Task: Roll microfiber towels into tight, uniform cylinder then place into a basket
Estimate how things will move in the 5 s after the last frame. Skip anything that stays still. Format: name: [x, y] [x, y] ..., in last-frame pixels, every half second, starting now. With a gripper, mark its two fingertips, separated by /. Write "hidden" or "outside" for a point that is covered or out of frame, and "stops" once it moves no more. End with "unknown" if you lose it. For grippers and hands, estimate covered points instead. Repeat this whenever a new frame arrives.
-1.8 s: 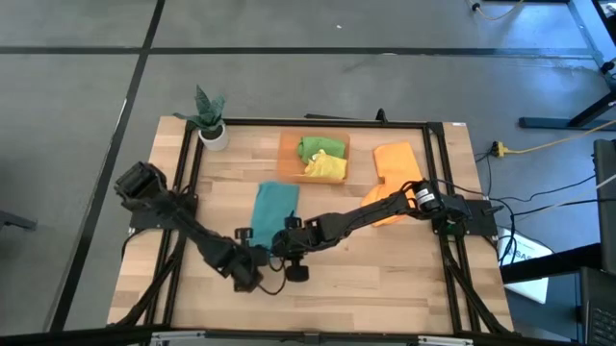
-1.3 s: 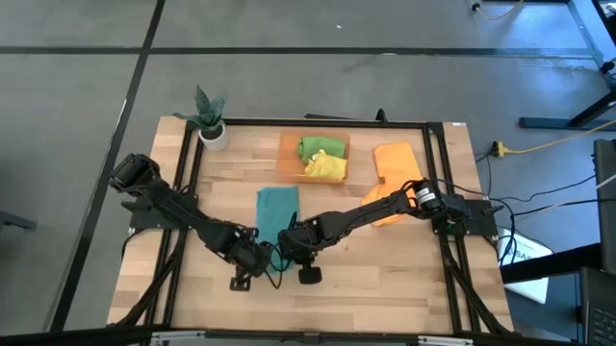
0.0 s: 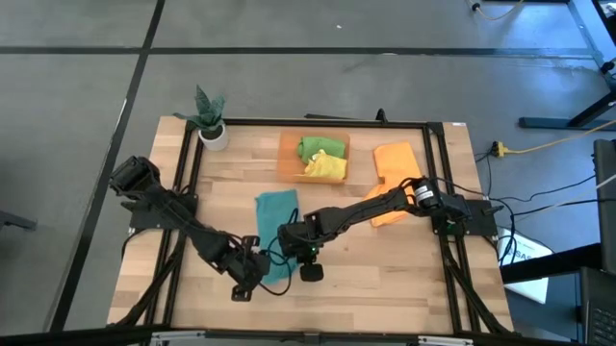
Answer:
teal microfiber towel: [277, 236] [276, 230] [277, 217] [278, 217] [279, 217] [280, 216] [280, 216] [280, 219] [281, 226] [282, 233] [283, 233]
robot's left gripper: [261, 272]/[260, 277] [258, 269]/[258, 275] [258, 268]/[257, 274] [259, 267]/[258, 273] [259, 267]/[258, 273] [259, 267]/[258, 273] [259, 267]/[258, 273] [259, 267]/[258, 273] [257, 270]/[257, 276] [255, 273]/[254, 279] [265, 255]/[265, 261]
robot's right gripper: [299, 262]/[299, 262] [293, 241]/[293, 241] [295, 216]/[295, 216] [297, 217]/[298, 214] [296, 215]/[297, 206] [305, 240]/[299, 231] [303, 240]/[297, 231] [301, 231]/[300, 229] [308, 251]/[308, 251] [302, 238]/[302, 238] [301, 238]/[301, 237]

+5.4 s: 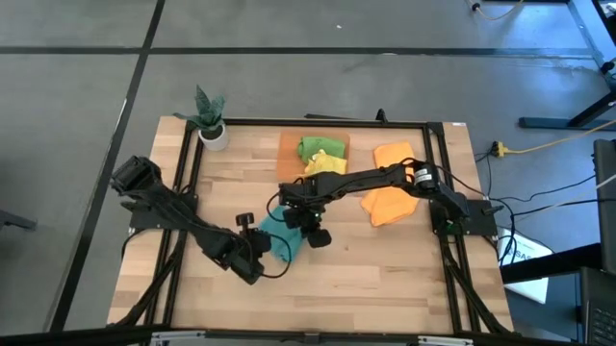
teal microfiber towel: [283, 233] [278, 230] [274, 228] [270, 229] [275, 229] [293, 236] [297, 235] [294, 233] [290, 231] stops
robot's left gripper: [264, 238]/[265, 243] [264, 235]/[265, 240] [269, 242]/[269, 247] [279, 246]/[279, 251] [274, 250]/[273, 255] [265, 251]/[264, 257] [263, 254]/[263, 260] stops
robot's right gripper: [303, 239]/[303, 238] [296, 235]/[296, 235] [293, 228]/[293, 228] [290, 229]/[290, 228] [295, 231]/[295, 230] [314, 240]/[314, 240] [312, 242]/[312, 242] [305, 240]/[305, 237] [293, 229]/[293, 223] [305, 241]/[302, 232] [295, 244]/[291, 235]

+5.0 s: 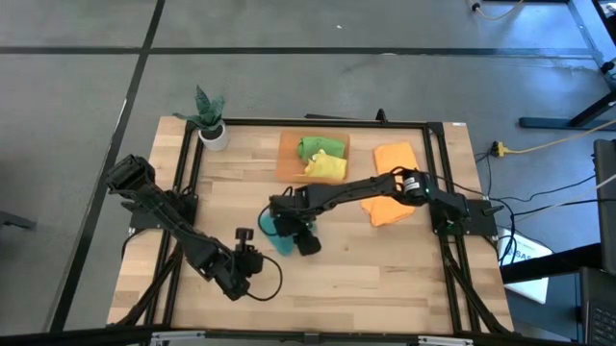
teal microfiber towel: [287, 229] [288, 222] [285, 220] [285, 220] [285, 220] [301, 240] [308, 240] [308, 237] [303, 234] stops
robot's right gripper: [295, 244]/[291, 235] [296, 238]/[292, 230] [296, 241]/[292, 232] [300, 244]/[295, 236] [295, 239]/[295, 238] [310, 253]/[310, 253] [307, 246]/[307, 246] [309, 243]/[309, 242] [300, 240]/[300, 239] [297, 236]/[294, 230] [310, 239]/[306, 232]

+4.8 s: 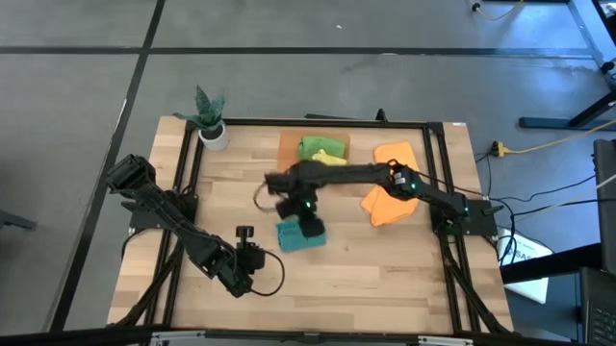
teal microfiber towel: [301, 235] [301, 235] [301, 235] [301, 236] [301, 231] [306, 205] [310, 178] [315, 155] [323, 147] stops
robot's right gripper: [305, 233]/[302, 226] [305, 239]/[302, 231] [303, 241]/[298, 229] [300, 246]/[295, 230] [300, 244]/[295, 231] [298, 232]/[297, 231] [300, 206]/[300, 204] [312, 152]/[312, 151] [317, 140]/[317, 139] [324, 148]/[324, 146] [321, 154]/[321, 150]

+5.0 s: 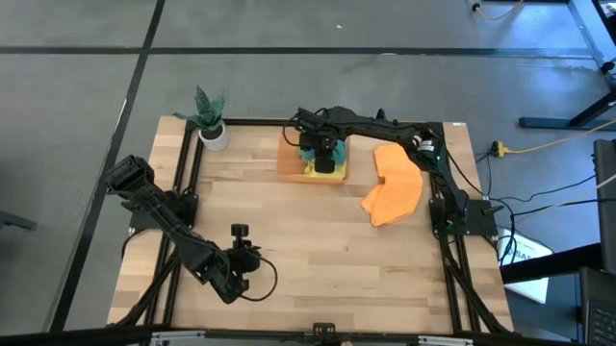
robot's left gripper: [260, 249]/[261, 254] [260, 249]/[261, 254] [260, 249]/[260, 254] [264, 235]/[265, 241] [290, 231]/[290, 237] [320, 231]/[319, 237] [318, 236]/[317, 242] [317, 243]/[315, 249] [316, 247]/[314, 253] stops
robot's right gripper: [321, 154]/[321, 150] [322, 158]/[322, 147] [328, 147]/[330, 135] [340, 167]/[342, 154] [365, 208]/[369, 196] [371, 221]/[375, 209] [380, 212]/[388, 204] [362, 215]/[370, 208] [367, 219]/[375, 213] [371, 225]/[379, 219] [363, 226]/[367, 223]

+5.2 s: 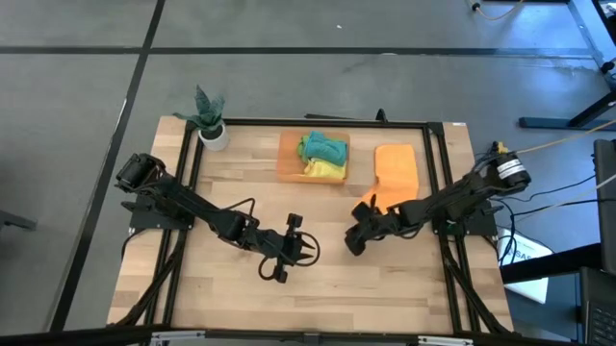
orange microfiber towel: [391, 186] [391, 186] [391, 186] [376, 195] [360, 205] [352, 216] [344, 227] [337, 235] stops
robot's left gripper: [315, 249]/[313, 255] [313, 249]/[311, 255] [312, 249]/[311, 255] [312, 250]/[310, 256] [310, 249]/[308, 255] [301, 249]/[300, 255] [297, 259]/[296, 264] [300, 274]/[298, 280] [301, 285]/[299, 290] stops
robot's right gripper: [347, 233]/[349, 230] [352, 215]/[352, 215] [376, 203]/[376, 203] [367, 212]/[368, 211] [341, 236]/[342, 235] [315, 261]/[315, 260] [318, 252]/[318, 251] [337, 240]/[337, 240] [345, 245]/[345, 245] [343, 257]/[343, 256] [336, 265]/[336, 265]

